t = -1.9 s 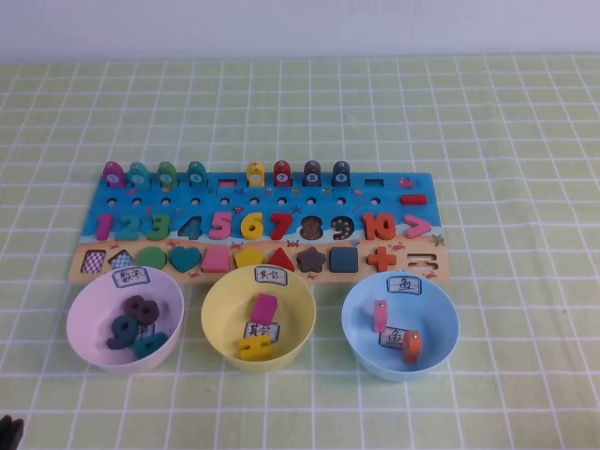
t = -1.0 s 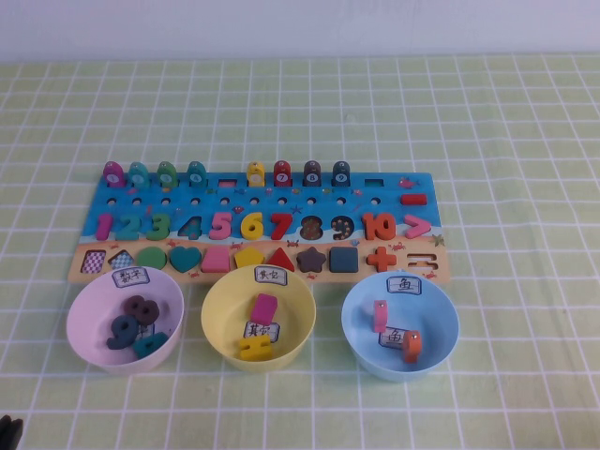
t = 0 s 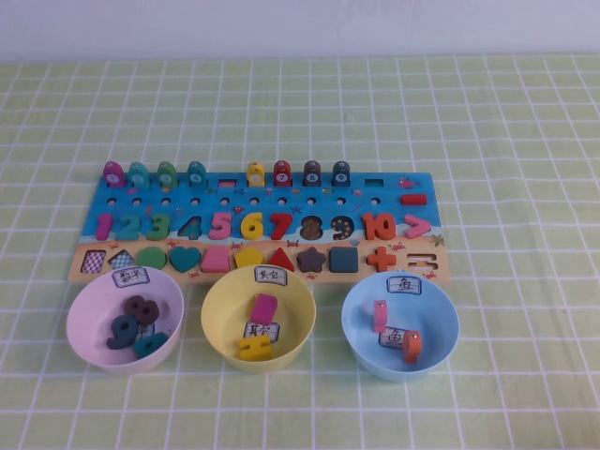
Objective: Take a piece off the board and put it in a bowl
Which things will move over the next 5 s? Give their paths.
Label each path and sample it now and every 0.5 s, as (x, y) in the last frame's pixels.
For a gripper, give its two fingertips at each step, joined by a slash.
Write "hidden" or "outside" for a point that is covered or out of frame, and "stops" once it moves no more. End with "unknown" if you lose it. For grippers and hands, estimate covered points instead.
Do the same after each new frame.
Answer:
robot's left gripper: outside outside (30, 134)/(30, 134) (81, 155)/(82, 155) (66, 150)/(98, 154) (83, 156)/(111, 160) (92, 165)/(119, 169) (94, 155)/(121, 159) (91, 154)/(118, 157) (96, 173)/(123, 175) (104, 173)/(118, 174)

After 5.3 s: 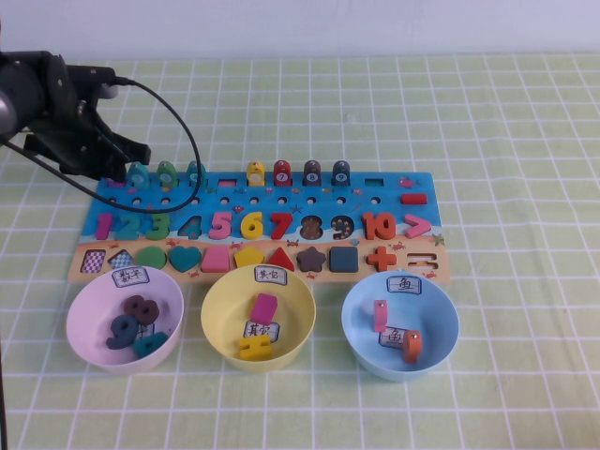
purple fish piece: (113, 173) (148, 177) (182, 180) (288, 225) (417, 290) hidden hidden (405, 317) stops
robot's left gripper: (104, 173)/(118, 174) (95, 139)/(110, 141) (83, 104)/(99, 108) (287, 230)/(300, 242) (418, 298)/(428, 315) (410, 301)/(419, 316) (400, 300)/(415, 325) (428, 188)/(433, 194) (327, 217)/(327, 217) (222, 298)/(222, 298) (192, 359)/(192, 359)

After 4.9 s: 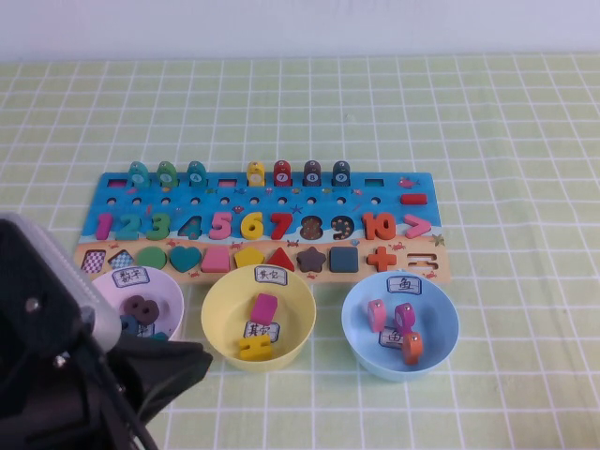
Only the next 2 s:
robot's left gripper: (200, 362)/(200, 362) (127, 354)/(127, 354) (19, 390)/(19, 390) outside outside

